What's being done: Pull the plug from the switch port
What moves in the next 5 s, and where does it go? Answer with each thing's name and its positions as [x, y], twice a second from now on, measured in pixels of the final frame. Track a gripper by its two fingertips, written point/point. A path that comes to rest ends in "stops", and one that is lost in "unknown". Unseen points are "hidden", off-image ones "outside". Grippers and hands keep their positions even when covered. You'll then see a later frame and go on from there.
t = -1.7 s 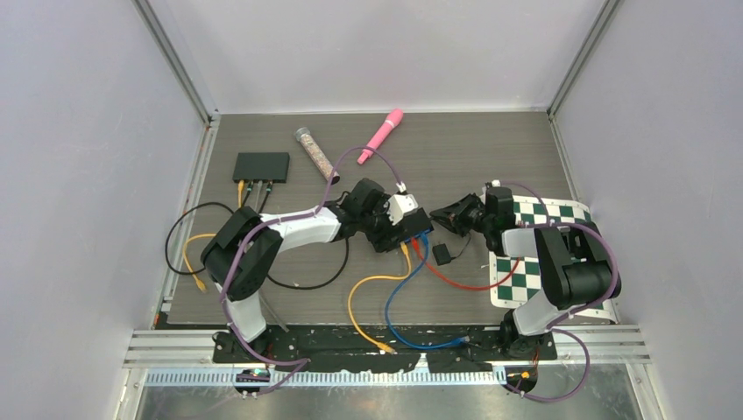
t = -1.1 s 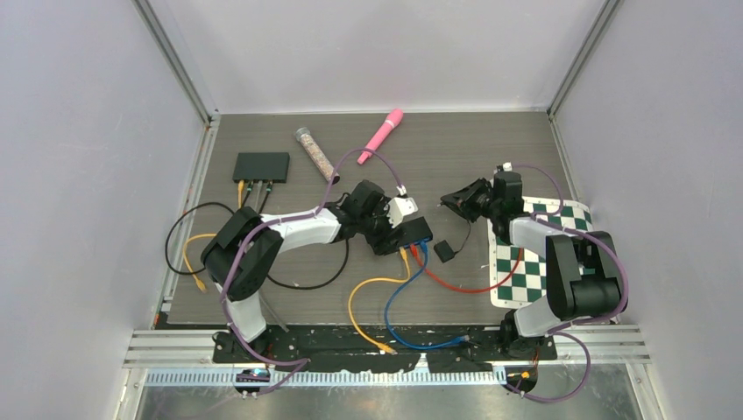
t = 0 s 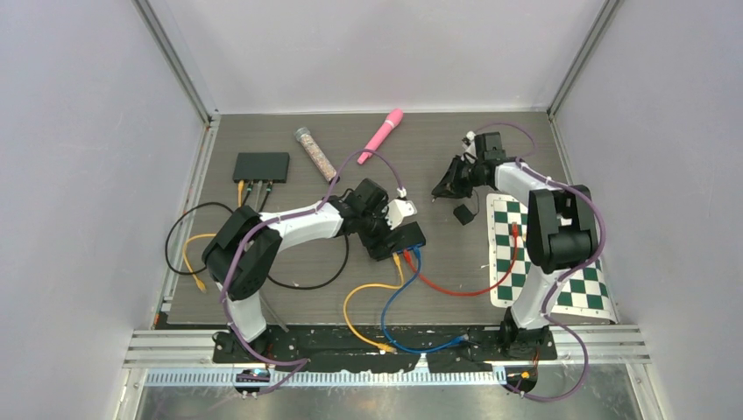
robot's right gripper: [434, 194]/[435, 195] [429, 206]/[446, 212] [422, 236]/[434, 244] [410, 242]/[417, 248] [411, 244]/[414, 248] [414, 243]/[419, 251] [424, 229]/[435, 238] [449, 195]/[470, 206] [414, 248]/[428, 259] [413, 245]/[419, 250] [413, 245]/[417, 248]

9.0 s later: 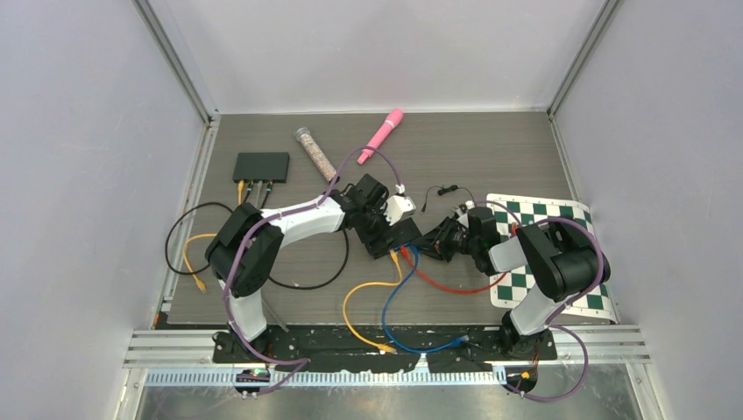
blue ethernet cable: [383, 318] [383, 319] [383, 320] [383, 321] [383, 337] [384, 330] [404, 279] [417, 249] [421, 229] [425, 232] [428, 234]
robot's left gripper: [377, 236]/[386, 253] [379, 237]/[388, 255] [378, 239]/[388, 256] [377, 240]/[387, 258] [375, 240]/[386, 257] [370, 239]/[385, 263] [356, 231]/[374, 257] [328, 196]/[359, 213] [319, 206]/[351, 218] [325, 207]/[356, 221] [335, 215]/[362, 234]
robot's right gripper: [413, 242]/[414, 245] [415, 248]/[416, 249] [415, 252]/[417, 253] [414, 254]/[415, 255] [410, 265]/[411, 266] [413, 249]/[414, 250] [438, 205]/[439, 204] [473, 152]/[475, 152] [447, 156]/[449, 156] [441, 150]/[443, 150] [438, 137]/[453, 144]

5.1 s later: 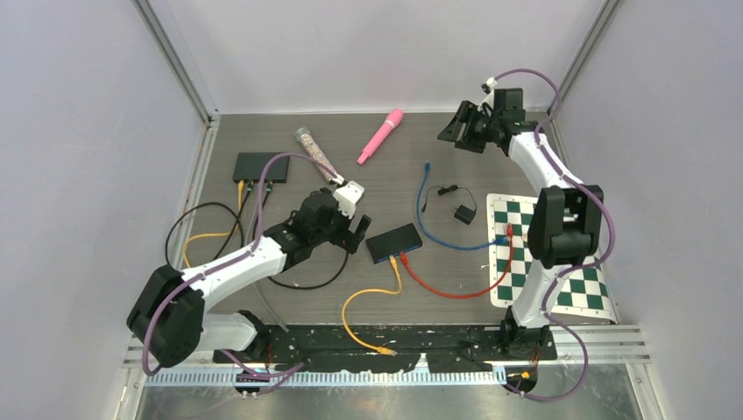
robot's left gripper: [336, 215]/[363, 234] [345, 217]/[369, 238] [353, 218]/[374, 242] [368, 227]/[384, 255] [376, 230]/[390, 258] [372, 231]/[387, 259] [373, 237]/[387, 264] stops
robot's right gripper: [440, 138]/[455, 145] [466, 182]/[485, 191] [443, 221]/[458, 230] [416, 240]/[431, 248] [413, 242]/[429, 251] [413, 243]/[428, 251] [412, 244]/[427, 253] [411, 245]/[424, 253] [403, 251]/[410, 257] [400, 249]/[403, 253] [399, 249]/[404, 254]

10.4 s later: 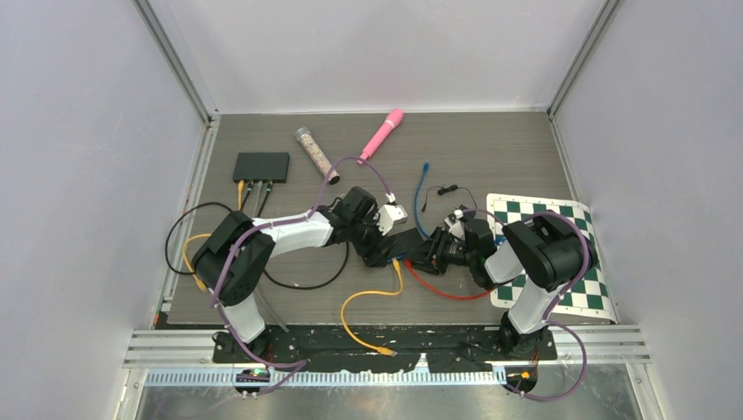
red ethernet cable: [470, 298] [470, 298] [470, 297] [470, 296] [469, 298] [467, 304] [469, 293] [447, 261] [430, 229] [428, 227] [427, 233]
robot's right gripper: [403, 256]/[406, 261] [404, 256]/[405, 258] [403, 255]/[404, 257] [402, 255]/[403, 257] [401, 257]/[402, 258] [398, 265]/[399, 266] [405, 240]/[406, 240] [408, 190]/[410, 191] [400, 152]/[402, 154] [396, 148]/[402, 155] [397, 160]/[407, 168]

